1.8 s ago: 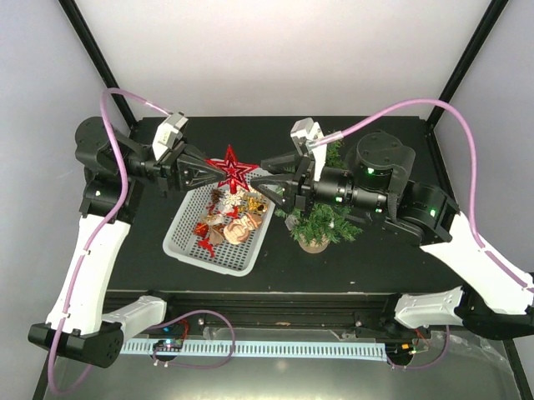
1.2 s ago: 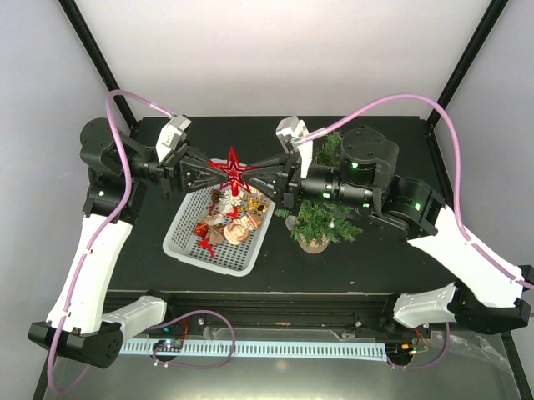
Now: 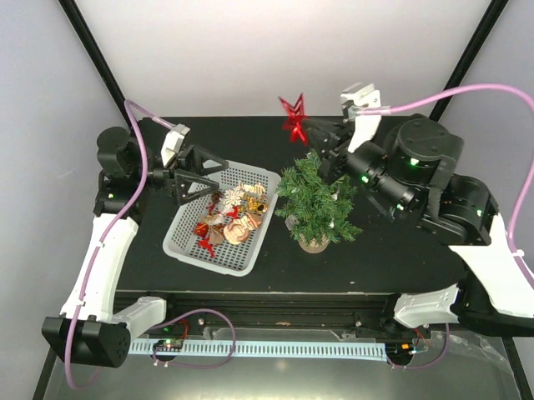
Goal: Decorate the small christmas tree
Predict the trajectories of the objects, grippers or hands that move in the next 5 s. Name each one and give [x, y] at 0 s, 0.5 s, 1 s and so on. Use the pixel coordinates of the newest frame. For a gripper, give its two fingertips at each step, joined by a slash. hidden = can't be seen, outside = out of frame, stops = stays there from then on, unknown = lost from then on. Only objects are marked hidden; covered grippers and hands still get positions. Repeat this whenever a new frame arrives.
red star tree topper: [295, 118] [326, 116] [345, 111] [346, 112] [340, 114] [342, 113] [339, 118] [337, 122] [336, 125] [340, 123] [340, 123]
robot's left gripper: [227, 165]/[217, 186] [221, 164]/[226, 189] [219, 167]/[226, 193] stops
robot's right gripper: [306, 122]/[306, 122] [336, 119]/[336, 119] [358, 113]/[358, 113] [352, 116]/[352, 116] [348, 118]/[348, 118] [350, 116]/[350, 116] [345, 121]/[345, 121] [343, 127]/[343, 127] [343, 130]/[343, 130] [330, 140]/[350, 134] [341, 139]/[372, 131]

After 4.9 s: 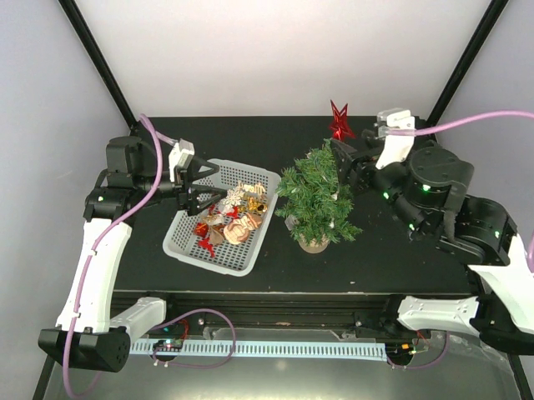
robot's left gripper: [219, 169]/[226, 194] [217, 167]/[226, 192] [217, 153]/[237, 178] [218, 163]/[237, 185] [224, 169]/[237, 183] [232, 191]/[243, 204] [228, 194]/[238, 207] [228, 196]/[238, 208] [228, 198]/[238, 210] [225, 200]/[230, 207] [226, 192]/[227, 192]
robot's right gripper: [334, 141]/[365, 133] [367, 131]/[398, 125] [360, 135]/[392, 134] [381, 149]/[409, 153] [370, 175]/[390, 182] [363, 176]/[382, 183] [359, 174]/[377, 181] [357, 176]/[375, 182] [355, 176]/[373, 182] stops

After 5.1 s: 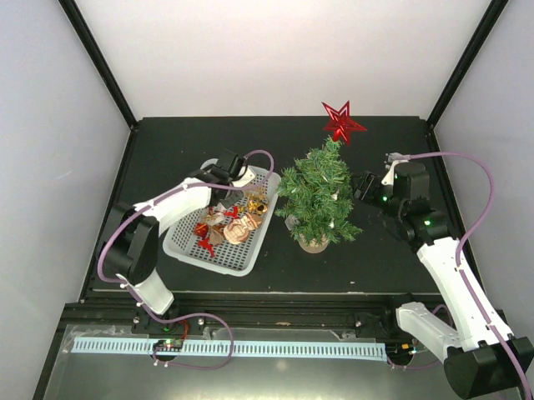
white snowflake ornament: hidden hidden hidden [285, 157] [286, 158] [290, 159] [293, 160] [298, 162] [299, 166] [296, 164] [282, 169]
robot's left gripper: [226, 189]/[226, 189] [217, 175]/[217, 175] [219, 173]/[219, 173] [260, 155]/[260, 155] [276, 163]/[276, 163] [268, 156]/[268, 156] [281, 165]/[281, 166] [287, 166]/[288, 167] [288, 173]/[288, 173] [286, 173]/[286, 173] [268, 169]/[268, 169]
robot's right gripper: [353, 176]/[370, 182] [356, 176]/[374, 182] [361, 178]/[379, 183] [362, 179]/[380, 184] [362, 180]/[380, 186] [364, 180]/[381, 186] [362, 181]/[380, 187] [362, 183]/[379, 189] stops

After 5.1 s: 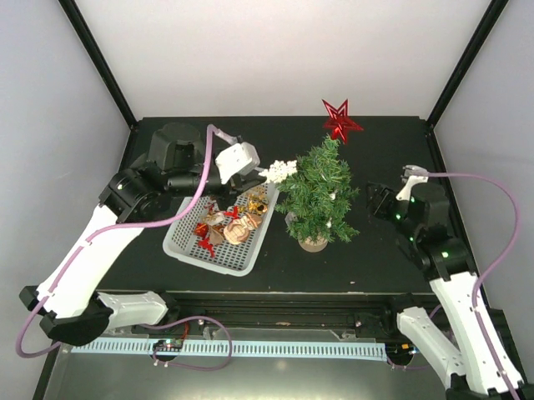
white snowflake ornament: [279, 172] [280, 223] [293, 230] [300, 232] [304, 229] [309, 226] [312, 212] [316, 198] [320, 187] [328, 200] [340, 191]
robot's left gripper: [264, 178]/[264, 179] [264, 221]/[264, 222] [278, 230]/[278, 230] [287, 232]/[287, 232] [287, 233]/[287, 233] [292, 222]/[282, 241] [255, 181]/[254, 218] [243, 195]/[242, 234] [235, 195]/[237, 234] [235, 201]/[235, 241] [233, 204]/[233, 244]
robot's right gripper: [368, 185]/[384, 189] [356, 220]/[366, 206] [341, 237]/[344, 217] [319, 239]/[321, 221] [317, 234]/[318, 225] [319, 221]/[319, 221] [336, 200]/[336, 200] [335, 184]/[335, 184] [326, 186]/[326, 186] [323, 207]/[323, 207] [368, 192]/[368, 192]

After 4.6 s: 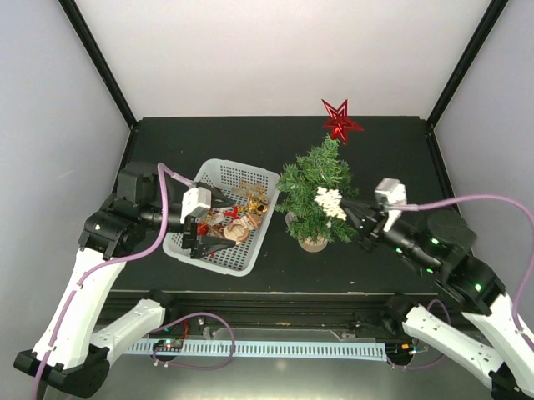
white snowflake ornament: [330, 203] [343, 186] [354, 171] [352, 165] [351, 159] [347, 161] [341, 174] [339, 182] stops
robot's left gripper: [234, 204]/[234, 243] [232, 204]/[232, 244] [229, 202]/[231, 240] [228, 200]/[230, 239] [226, 200]/[229, 239] [226, 199]/[228, 238] [225, 202]/[228, 240] [224, 202]/[227, 240] [223, 202]/[226, 240] [219, 192]/[228, 227] [223, 174]/[234, 188]
robot's right gripper: [341, 202]/[341, 202] [375, 187]/[375, 187] [360, 169]/[360, 169] [364, 161]/[364, 161] [359, 156]/[359, 156] [352, 157]/[352, 157] [347, 173]/[347, 173] [341, 180]/[341, 180] [339, 182]/[351, 182] [360, 176]/[377, 176] [368, 188]/[385, 190]

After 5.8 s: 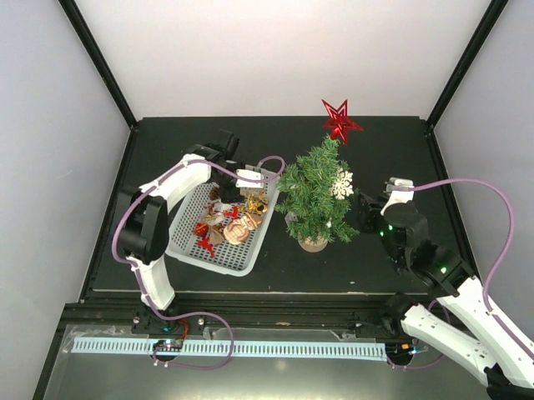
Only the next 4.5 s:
robot's left gripper: [244, 181]/[243, 203] [248, 178]/[246, 195] [252, 184]/[250, 199] [253, 186]/[251, 198] [253, 189]/[253, 190] [246, 197]/[246, 197] [240, 190]/[240, 191] [237, 192]/[236, 204] [239, 194]/[238, 201] [236, 193]/[236, 193]

